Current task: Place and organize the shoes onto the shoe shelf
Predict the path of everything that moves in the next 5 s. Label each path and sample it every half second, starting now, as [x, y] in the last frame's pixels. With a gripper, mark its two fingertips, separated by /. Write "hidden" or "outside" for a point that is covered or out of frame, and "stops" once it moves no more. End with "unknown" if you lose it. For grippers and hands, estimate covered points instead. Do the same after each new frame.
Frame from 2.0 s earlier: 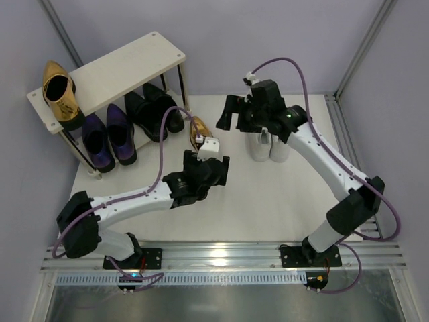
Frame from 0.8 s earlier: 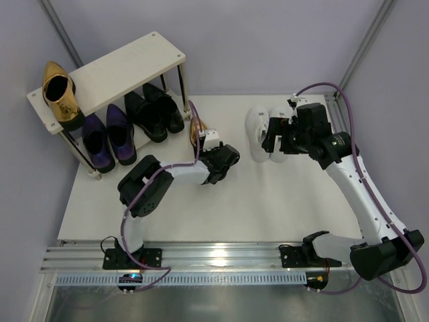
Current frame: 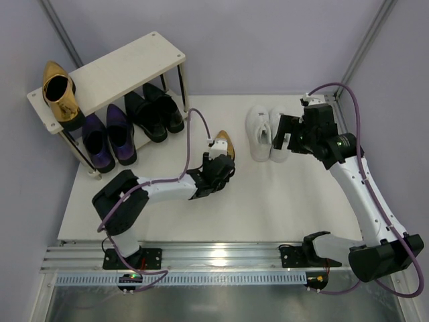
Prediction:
gold loafer: [222, 161] [222, 165] [223, 166] [226, 169] [216, 114] [150, 59] [95, 64] [89, 85] stops
robot's left gripper: [213, 168]/[225, 169] [210, 176]/[222, 178] [211, 179]/[226, 182] [217, 179]/[227, 182] [218, 143]/[230, 146] [152, 58]/[167, 55] [104, 79]/[118, 75] [88, 87]/[101, 82] [81, 89]/[102, 80] [107, 64]/[136, 53] [197, 137]/[222, 140]
robot's right gripper: [275, 142]/[299, 146] [277, 148]/[302, 153] [276, 149]/[301, 154] [276, 150]/[301, 154] [277, 150]/[301, 154] [276, 150]/[300, 154] [271, 151]/[295, 155] [269, 151]/[292, 154] [268, 150]/[292, 154] [272, 148]/[295, 153] [268, 136]/[290, 140]

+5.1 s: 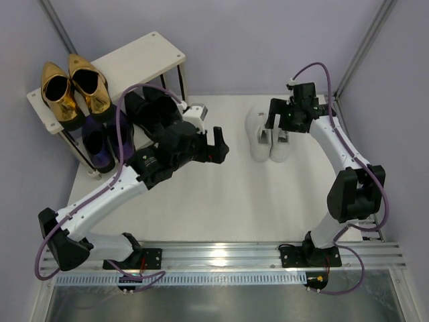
white sneaker: [259, 133] [259, 133] [256, 135] [236, 156] [216, 169] [214, 170] [214, 170] [214, 170] [217, 171] [223, 172] [224, 172]
robot's left gripper: [203, 144]/[227, 148] [196, 155]/[221, 157] [188, 165]/[212, 165] [192, 171]/[216, 172] [203, 182]/[227, 187] [199, 183]/[224, 187] [201, 189]/[224, 193] [204, 188]/[221, 189] [213, 178]/[229, 178] [215, 182]/[232, 183] [208, 190]/[231, 190]
robot's right gripper: [266, 127]/[288, 130] [253, 123]/[272, 124] [254, 132]/[267, 131] [232, 153]/[241, 153] [206, 166]/[225, 170] [224, 138]/[244, 144] [258, 134]/[281, 138] [264, 142]/[288, 145] [269, 142]/[293, 145] [271, 142]/[296, 145] [270, 147]/[295, 150]

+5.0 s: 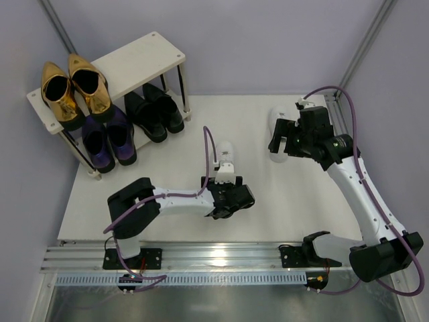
white sneaker: [224, 172] [224, 172] [224, 167] [230, 136] [196, 88] [120, 34] [113, 50] [115, 54] [118, 58] [120, 61] [123, 66]
robot's left gripper: [208, 190]/[231, 190] [210, 185]/[233, 184] [217, 182]/[227, 182] [220, 167]/[231, 169] [199, 97]/[213, 98] [121, 59]/[135, 54] [115, 75]/[127, 69] [115, 75]/[126, 66] [121, 75]/[131, 67] [118, 77]/[132, 65] [111, 51]/[135, 31]

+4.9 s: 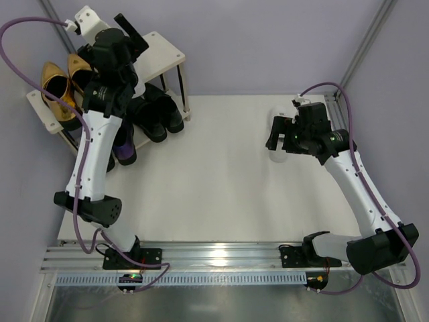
white sneaker: [280, 134] [280, 134] [280, 134] [278, 134] [238, 158] [229, 164] stops
robot's left gripper: [110, 53]/[134, 33] [196, 104]/[223, 106] [214, 161]/[239, 168] [215, 176]/[240, 183] [214, 188]/[238, 195] [213, 189]/[237, 197] [214, 187]/[237, 194] [216, 174]/[237, 181] [217, 178]/[236, 184] [219, 179]/[232, 182] [228, 164]/[242, 166]
robot's right gripper: [268, 145]/[292, 148] [277, 141]/[300, 147] [274, 132]/[295, 136] [279, 142]/[282, 143] [236, 166]/[243, 167] [211, 165]/[233, 170] [245, 135]/[267, 142] [261, 146]/[284, 152] [270, 145]/[293, 151] stops

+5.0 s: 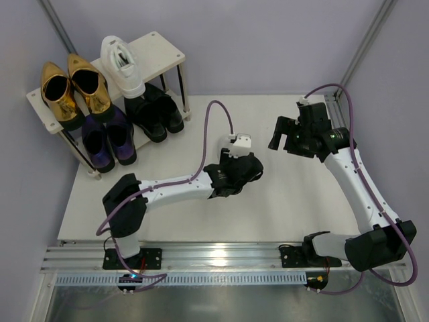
white sneaker: [227, 166] [226, 166] [226, 167] [226, 168] [228, 166] [234, 147] [231, 86] [176, 30] [142, 31] [142, 39] [146, 52]
robot's left gripper: [228, 164]/[242, 166] [215, 185]/[238, 184] [221, 173]/[245, 170] [216, 178]/[238, 174] [223, 181]/[233, 179] [225, 167]/[236, 168] [221, 106]/[235, 106] [173, 55]/[187, 50] [146, 60]/[158, 53] [146, 64]/[158, 57] [133, 52]/[158, 36]

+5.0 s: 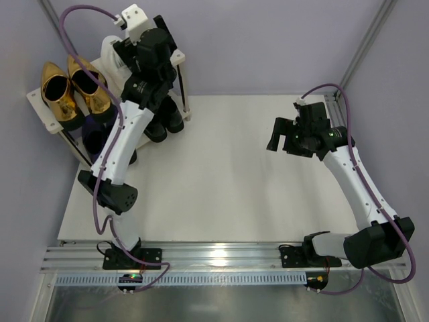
robot's left gripper: [132, 51]/[158, 35] [132, 42]/[161, 27] [132, 113]/[157, 107] [144, 158]/[165, 159] [152, 159]/[164, 157] [154, 135]/[154, 135] [125, 117]/[125, 117] [119, 114]/[119, 114] [110, 102]/[110, 102] [116, 118]/[116, 118] [109, 134]/[109, 134]
robot's right gripper: [269, 148]/[292, 152] [260, 138]/[281, 141] [217, 102]/[236, 97] [176, 89]/[195, 79] [187, 98]/[209, 86] [201, 120]/[221, 108] [202, 122]/[221, 111] [211, 130]/[229, 118] [212, 132]/[231, 120] [214, 134]/[233, 121] [214, 135]/[232, 123]

